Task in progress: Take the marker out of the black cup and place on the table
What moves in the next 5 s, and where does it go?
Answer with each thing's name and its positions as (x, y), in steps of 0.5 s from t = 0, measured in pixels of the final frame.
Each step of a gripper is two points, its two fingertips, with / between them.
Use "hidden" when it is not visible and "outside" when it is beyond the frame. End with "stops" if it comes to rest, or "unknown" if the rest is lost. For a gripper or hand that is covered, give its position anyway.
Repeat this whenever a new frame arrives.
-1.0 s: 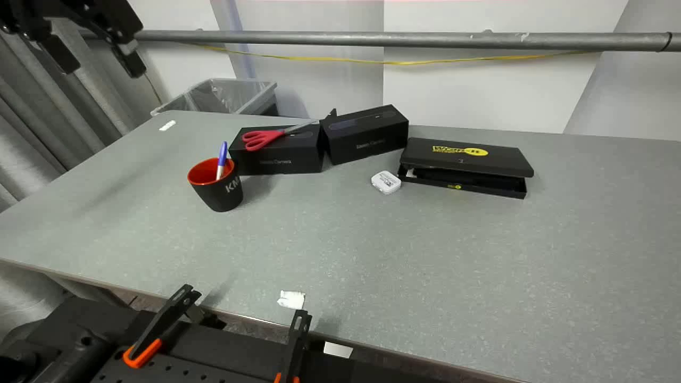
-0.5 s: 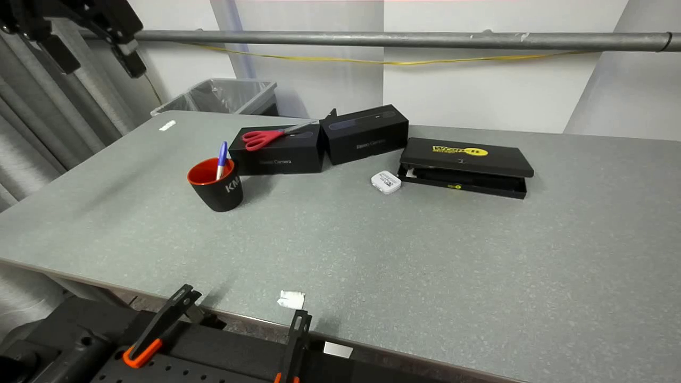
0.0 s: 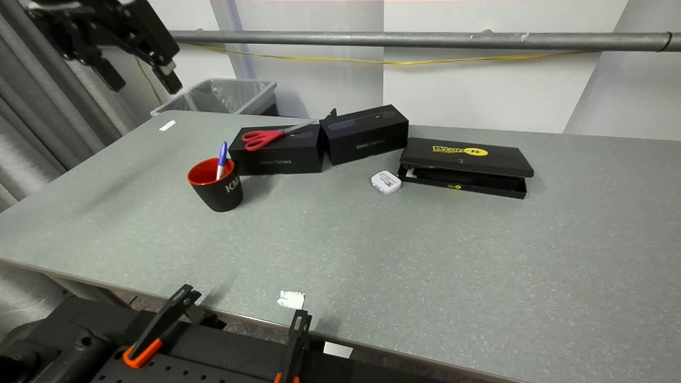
blue-capped marker: (219, 173) (219, 173) (219, 173) (219, 173) (219, 173) (218, 172) (211, 166) (203, 160) (197, 146) (228, 112) (263, 120)
gripper: (174, 87)/(122, 86) (221, 127)/(180, 124) (227, 133)/(188, 129) (230, 136)/(194, 133) (238, 142)/(205, 140) (236, 155)/(208, 152) (220, 154)/(211, 152) (211, 145)/(209, 145) (205, 122)/(203, 122) (223, 88)/(220, 87) (315, 89)/(312, 87)

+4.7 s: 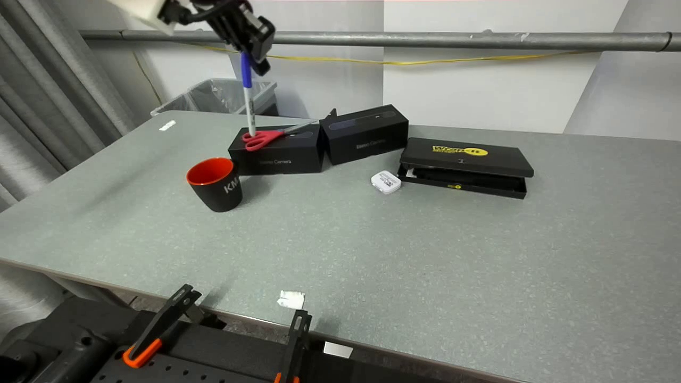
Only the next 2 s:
blue-capped marker: (249, 94) (275, 144) (302, 194) (311, 207) (316, 213)
gripper: (265, 69)/(263, 68) (329, 131)/(327, 129) (326, 183)/(324, 182) (347, 180)/(333, 172) (358, 167)/(331, 150)

